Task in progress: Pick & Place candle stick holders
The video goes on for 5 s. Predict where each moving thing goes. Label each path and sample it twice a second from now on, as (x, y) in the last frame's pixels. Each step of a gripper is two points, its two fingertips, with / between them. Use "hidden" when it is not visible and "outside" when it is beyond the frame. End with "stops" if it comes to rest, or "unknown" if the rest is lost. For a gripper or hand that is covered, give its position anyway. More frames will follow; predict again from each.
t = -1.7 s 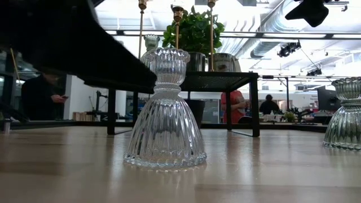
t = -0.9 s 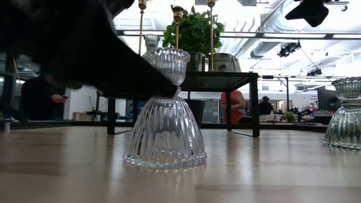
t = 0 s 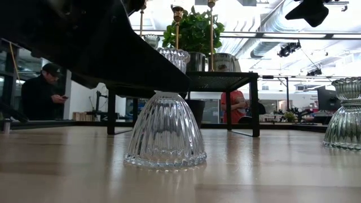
clear ribbed glass candle holder: (166, 110) (166, 108) (173, 94) (190, 63) (207, 32) (210, 24) (205, 40) (204, 47) (201, 49) (197, 53) (195, 53)
robot's left gripper: (185, 96)/(189, 87) (185, 95)/(187, 90) (185, 90)/(189, 87) (202, 44)/(213, 39) (207, 30)/(219, 26) (207, 20)/(218, 19) (201, 35)/(211, 34) (200, 41)/(209, 40) (194, 46)/(203, 44) (193, 51)/(202, 49) (193, 53)/(202, 51)

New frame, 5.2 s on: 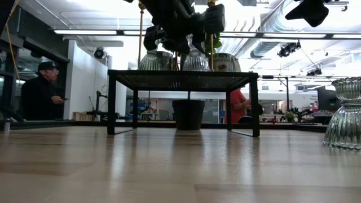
robot's left gripper: (193, 53)/(202, 51) (189, 54)/(204, 51) (185, 50)/(202, 47) (187, 44)/(204, 41) (190, 34)/(206, 33) (194, 24)/(210, 25) (212, 12)/(226, 14) (238, 27)/(239, 27) (213, 56)/(213, 56) (202, 56)/(202, 56) (201, 59)/(201, 59)

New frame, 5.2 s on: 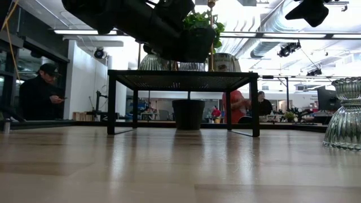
robot's left gripper: (201, 59)/(201, 59) (201, 59)/(201, 59) (221, 32)/(221, 32) (179, 27)/(179, 27) (126, 46)/(126, 46) (124, 25)/(124, 25) (112, 37)/(112, 37) (101, 38)/(101, 38) (87, 49)/(87, 49) stops

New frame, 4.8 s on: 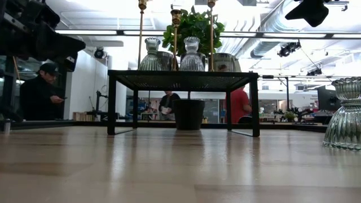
green ribbed glass candle holder: (350, 115) (350, 115) (350, 115) (350, 115) (350, 115) (350, 115) (350, 115) (350, 115) (349, 115) (349, 115) (341, 106)
robot's right gripper: (293, 2)/(286, 18) (293, 2)/(286, 18) (293, 2)/(286, 18) outside/(285, 17) (322, 42)/(313, 54) outside outside outside outside/(341, 105) (348, 105)/(330, 107) (343, 103)/(333, 105)

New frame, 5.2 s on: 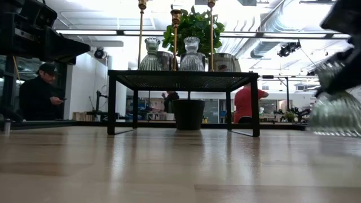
green ribbed glass candle holder: (336, 100) (274, 47) (247, 36) (241, 53) (233, 56) stops
robot's right gripper: (328, 93)/(320, 97) (266, 25)/(264, 33) (229, 29)/(232, 33) (230, 51)/(235, 55) (225, 56)/(230, 60) (225, 58)/(230, 61) (223, 57)/(228, 60) (220, 55)/(226, 59) (220, 54)/(226, 59) (226, 50)/(236, 57) (254, 40)/(258, 50)

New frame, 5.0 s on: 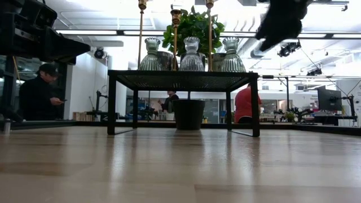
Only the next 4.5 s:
robot's right gripper: (254, 40)/(258, 50) (287, 63)/(283, 70) (292, 77)/(288, 83) (289, 65)/(282, 71) (288, 67)/(285, 69) (295, 65)/(295, 65) (287, 72)/(287, 72) stops

